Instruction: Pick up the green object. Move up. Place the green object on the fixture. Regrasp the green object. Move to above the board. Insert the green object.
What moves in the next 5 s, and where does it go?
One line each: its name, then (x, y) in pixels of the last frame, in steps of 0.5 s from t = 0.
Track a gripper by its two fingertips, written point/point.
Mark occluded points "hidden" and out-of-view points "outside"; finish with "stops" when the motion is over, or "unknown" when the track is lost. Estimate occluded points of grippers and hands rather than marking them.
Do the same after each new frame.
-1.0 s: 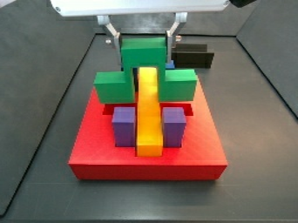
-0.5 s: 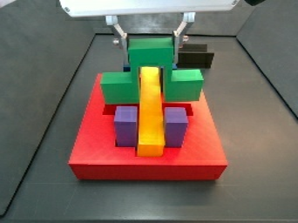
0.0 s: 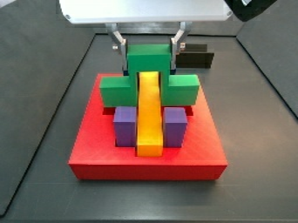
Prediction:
green arch block: (149, 78) (148, 80) (146, 82) (146, 84) (148, 86) (151, 87) (150, 87) (149, 88) stops
gripper: (160, 65)/(137, 66) (159, 67)/(135, 67) (157, 70)/(134, 70) (157, 74)/(133, 74) (158, 75)/(135, 75) (162, 75)/(139, 74) (162, 76)/(139, 76) (160, 77)/(137, 76) stops

